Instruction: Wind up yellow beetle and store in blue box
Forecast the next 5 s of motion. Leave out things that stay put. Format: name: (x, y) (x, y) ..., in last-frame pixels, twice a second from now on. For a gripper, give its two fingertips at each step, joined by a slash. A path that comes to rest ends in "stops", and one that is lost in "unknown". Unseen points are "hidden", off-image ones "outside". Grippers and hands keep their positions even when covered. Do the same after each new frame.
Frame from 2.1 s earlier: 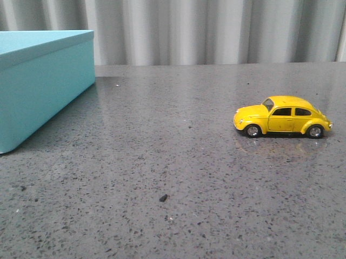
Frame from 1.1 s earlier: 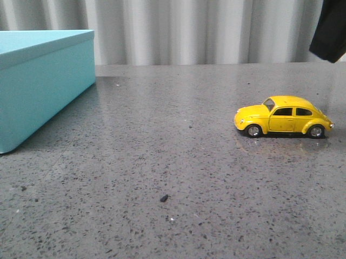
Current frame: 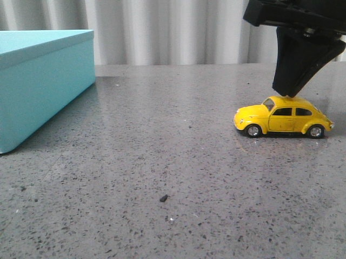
yellow toy beetle car: (283, 117) (280, 117) (287, 117) (309, 117) (327, 117) (229, 116) (99, 115) (84, 115) stops
robot's left gripper: outside outside outside outside outside outside outside outside (115, 38)/(110, 61) (95, 46)/(92, 66) (105, 61)/(104, 85)
robot's right gripper: (259, 90)/(259, 90) (254, 93)/(254, 93) (258, 93)/(258, 93) (284, 96)/(284, 96) (304, 51)/(304, 51) outside outside outside outside outside outside

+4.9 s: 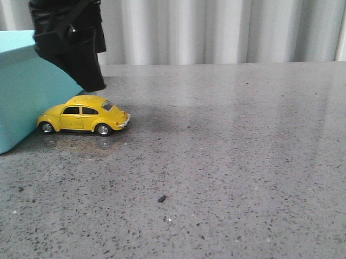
yellow toy beetle car: (84, 115) (84, 115) (87, 111) (92, 73) (69, 3) (1, 8) hidden hidden hidden hidden hidden
robot's left gripper: (104, 56)/(103, 80) (101, 94)/(97, 118) (95, 100)/(96, 121) (103, 102)/(105, 113) outside/(85, 1) (2, 45)/(12, 50) (4, 89)/(16, 94) (14, 52)/(32, 54) outside outside outside

